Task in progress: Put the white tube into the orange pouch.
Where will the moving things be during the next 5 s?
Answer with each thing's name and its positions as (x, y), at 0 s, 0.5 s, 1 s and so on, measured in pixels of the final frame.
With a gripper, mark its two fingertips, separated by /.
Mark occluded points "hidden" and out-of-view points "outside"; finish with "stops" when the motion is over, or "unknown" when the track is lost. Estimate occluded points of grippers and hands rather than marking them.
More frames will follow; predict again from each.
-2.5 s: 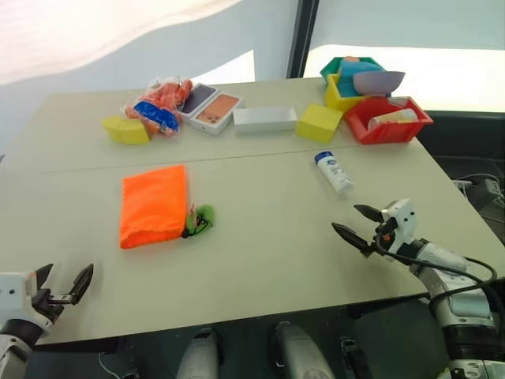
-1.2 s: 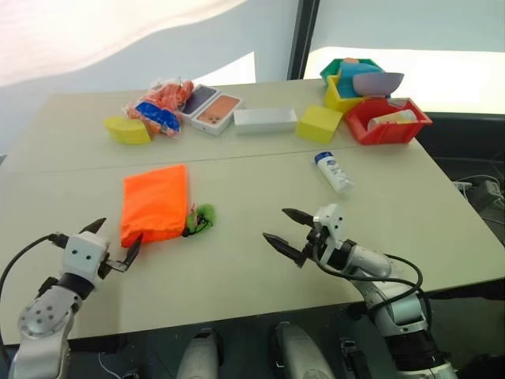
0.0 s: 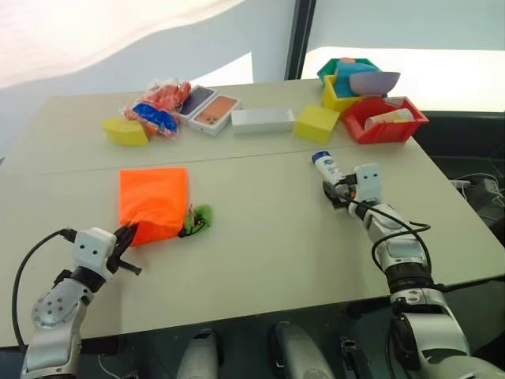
white tube with blue cap: (331, 173) (332, 172) (309, 167) (237, 216) (187, 245) (181, 227) (188, 210) hidden (164, 208) (155, 217) (148, 223)
orange drawstring pouch: (154, 205) (154, 204) (155, 203) (156, 198) (159, 194) (155, 196) (154, 200) (157, 201) (152, 207) (148, 212) (140, 214)
left gripper: (132, 222)/(138, 223) (136, 221)/(141, 222) (140, 219)/(144, 219) (149, 210)/(152, 210) (158, 207)/(160, 208) (148, 213)/(149, 215) (167, 218)/(170, 220) (180, 222)/(181, 224) (170, 225)/(172, 227) (125, 225)/(126, 227) (102, 226)/(104, 227)
right gripper: (323, 182)/(340, 177) (325, 178)/(341, 175) (304, 177)/(322, 171) (239, 229)/(251, 212) (193, 259)/(202, 238) (184, 242)/(194, 227) (188, 223)/(199, 208) (174, 220)/(182, 205) (170, 223)/(178, 205) (189, 234)/(204, 209) (189, 227)/(192, 224)

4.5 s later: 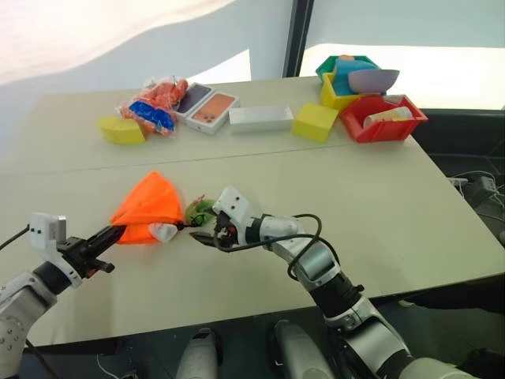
white tube with blue cap: (155, 217) (148, 223) (148, 223) (151, 222) (157, 219) (163, 225) (167, 227) hidden hidden (147, 232) (152, 233)
orange drawstring pouch: (148, 212) (140, 214) (144, 211) (148, 209) (154, 209) (158, 217) (163, 222) (153, 220) (151, 225) (148, 229) (153, 231)
left gripper: (125, 225)/(126, 227) (102, 226)/(104, 227) (122, 222)/(124, 223) (134, 225)/(136, 227) (153, 222)/(155, 224) (146, 230)/(148, 232) (142, 231)/(144, 233) (155, 227)/(156, 230) (133, 251)/(135, 253) (112, 227)/(128, 235) (120, 209)/(133, 215)
right gripper: (189, 234)/(204, 209) (189, 227)/(192, 224) (165, 235)/(167, 232) (176, 227)/(178, 224) (194, 223)/(196, 220) (194, 232)/(195, 228) (192, 241)/(193, 238) (159, 240)/(161, 237) (202, 238)/(204, 235) (199, 227)/(206, 203) (208, 219)/(211, 208)

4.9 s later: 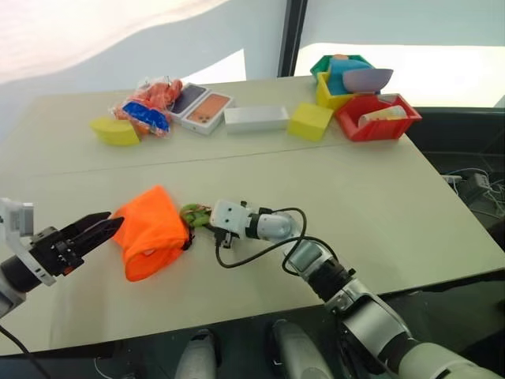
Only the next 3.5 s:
white tube with blue cap: (148, 235) (165, 227) (165, 227) hidden hidden hidden hidden hidden
orange drawstring pouch: (150, 232) (163, 227) (163, 226) (160, 225) (157, 223) stops
green fuzzy drawstring ring: (196, 216) (240, 193) (242, 193) (248, 194) (244, 193) (243, 193) (263, 185) (267, 197)
left gripper: (110, 212)/(124, 218) (158, 195)/(171, 205) (196, 193)/(211, 217) (206, 200)/(224, 233) (209, 202)/(229, 227) (219, 210)/(227, 219) (203, 219)/(208, 226) (185, 213)/(209, 230)
right gripper: (199, 223)/(202, 211) (246, 201)/(249, 195) (248, 202)/(251, 195) (252, 203)/(256, 197) (248, 203)/(252, 197) (247, 202)/(251, 196) (269, 190)/(273, 184) (271, 207)/(282, 193)

